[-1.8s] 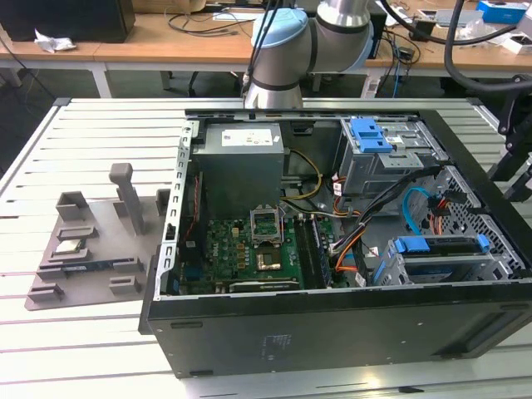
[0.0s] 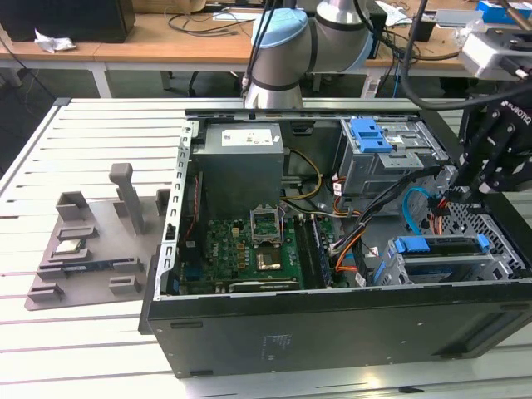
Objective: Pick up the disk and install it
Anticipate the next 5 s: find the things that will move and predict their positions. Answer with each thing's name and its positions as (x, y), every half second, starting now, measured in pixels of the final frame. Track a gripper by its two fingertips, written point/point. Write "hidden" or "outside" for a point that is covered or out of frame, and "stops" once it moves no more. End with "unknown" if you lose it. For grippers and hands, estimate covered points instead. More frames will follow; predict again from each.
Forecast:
SATA power cable with black connector: (443, 209) (443, 209) (443, 209) (443, 209) (443, 209) (441, 208) (439, 207) (438, 207) (438, 210) (440, 215) (442, 219)
gripper: (462, 187)/(472, 203) (458, 191)/(469, 207) (456, 190)/(466, 205) (453, 185)/(463, 200) (450, 188)/(460, 203) (450, 189)/(460, 204) (454, 194)/(456, 198) (454, 194)/(456, 198) (450, 198)/(452, 202) (458, 215)/(461, 219) (465, 226)/(467, 230)

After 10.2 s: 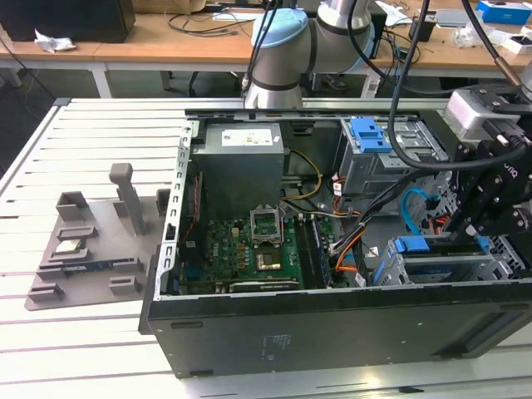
gripper: (455, 231)/(460, 240) (461, 223)/(467, 232) (469, 219)/(470, 219) (470, 218)/(470, 219) (470, 218)/(470, 219) (470, 218)/(470, 219) (464, 209)/(475, 226) (445, 193)/(454, 209) (437, 193)/(447, 209) (434, 195)/(444, 210) (431, 197)/(443, 213)

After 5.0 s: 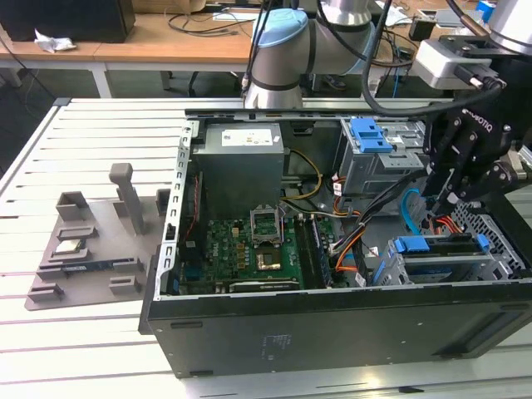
blue SATA data cable: (416, 207) (416, 208) (417, 208) (417, 209) (420, 212) (423, 215) (426, 217) stops
gripper: (431, 197)/(443, 213) (428, 200)/(440, 216) (428, 200)/(439, 216) (432, 206)/(435, 210) (432, 207)/(435, 210) (439, 221)/(442, 225) (446, 226)/(449, 230) (447, 230)/(450, 234) stops

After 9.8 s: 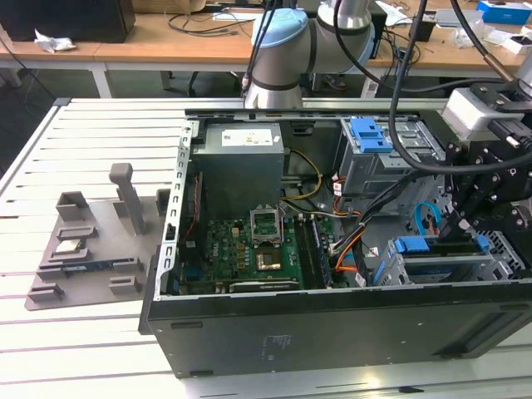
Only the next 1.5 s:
gripper: (451, 235)/(451, 235) (465, 217)/(465, 218) (476, 203)/(476, 203) (478, 200)/(479, 201)

